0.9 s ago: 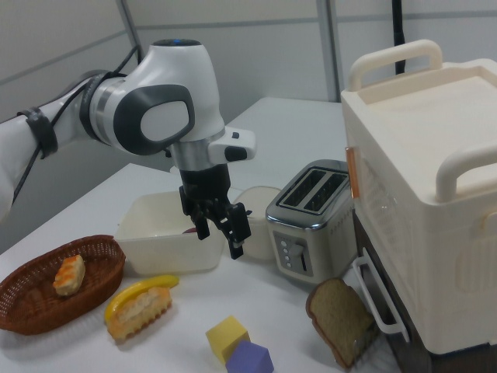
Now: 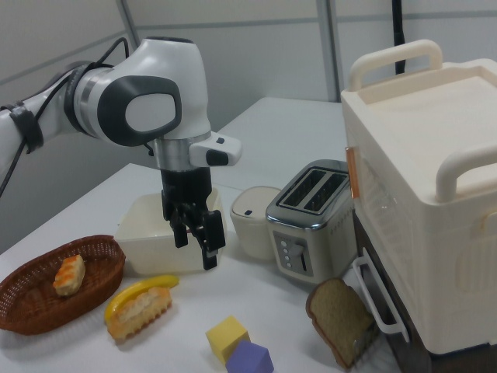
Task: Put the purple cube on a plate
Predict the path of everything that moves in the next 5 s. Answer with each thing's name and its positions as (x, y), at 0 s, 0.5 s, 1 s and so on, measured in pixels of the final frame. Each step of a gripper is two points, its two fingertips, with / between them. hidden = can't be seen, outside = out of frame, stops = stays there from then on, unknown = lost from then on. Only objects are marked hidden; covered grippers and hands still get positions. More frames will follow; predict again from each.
purple cube: (250, 364) (250, 364) (250, 364) (249, 363) (247, 361) (248, 361) (255, 363) (279, 371) hidden hidden hidden
yellow cube: (228, 340) (228, 340) (228, 340) (227, 339) (226, 339) (227, 341) (231, 343) (241, 343) stops
gripper: (210, 267)/(184, 247) (236, 302)/(202, 284) (278, 349)/(241, 330) outside/(253, 363) (284, 371)/(248, 355) (252, 357)/(215, 344) (262, 369)/(225, 355) outside outside outside outside

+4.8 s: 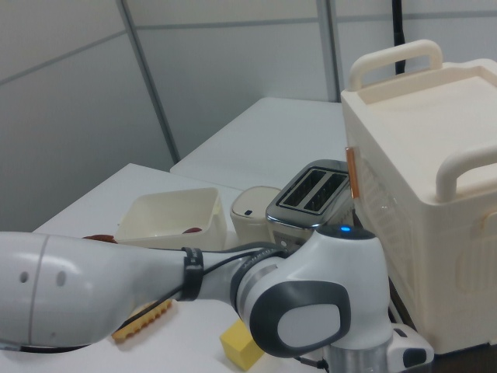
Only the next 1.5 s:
gripper: outside outside (308, 328)/(269, 311) (240, 270)/(210, 258)

